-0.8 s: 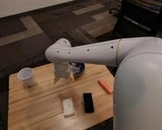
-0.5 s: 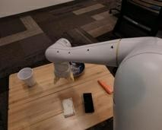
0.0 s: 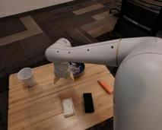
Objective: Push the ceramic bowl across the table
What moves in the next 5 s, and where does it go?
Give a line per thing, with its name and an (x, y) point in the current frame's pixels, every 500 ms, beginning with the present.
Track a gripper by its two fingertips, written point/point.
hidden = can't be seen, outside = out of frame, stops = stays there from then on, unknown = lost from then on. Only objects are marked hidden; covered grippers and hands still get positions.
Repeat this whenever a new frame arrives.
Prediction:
robot's right gripper: (57, 86)/(73, 84) (57, 86)/(73, 84) (57, 86)/(73, 84) (57, 86)/(73, 84) (57, 86)/(73, 84) (57, 86)/(73, 84) (57, 86)/(73, 84) (57, 84)/(72, 83) (57, 84)/(71, 83) (60, 84)/(74, 82) (65, 84)/(79, 82)

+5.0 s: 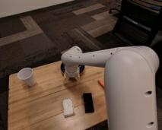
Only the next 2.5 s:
dark blue ceramic bowl: (73, 68) (73, 68) (72, 65) (71, 59) (71, 55) hidden
robot's right gripper: (65, 84)/(79, 82) (70, 84)/(83, 82) (73, 80)/(85, 76) (72, 69)/(82, 63) (69, 61)/(80, 56) (68, 62)/(79, 57)

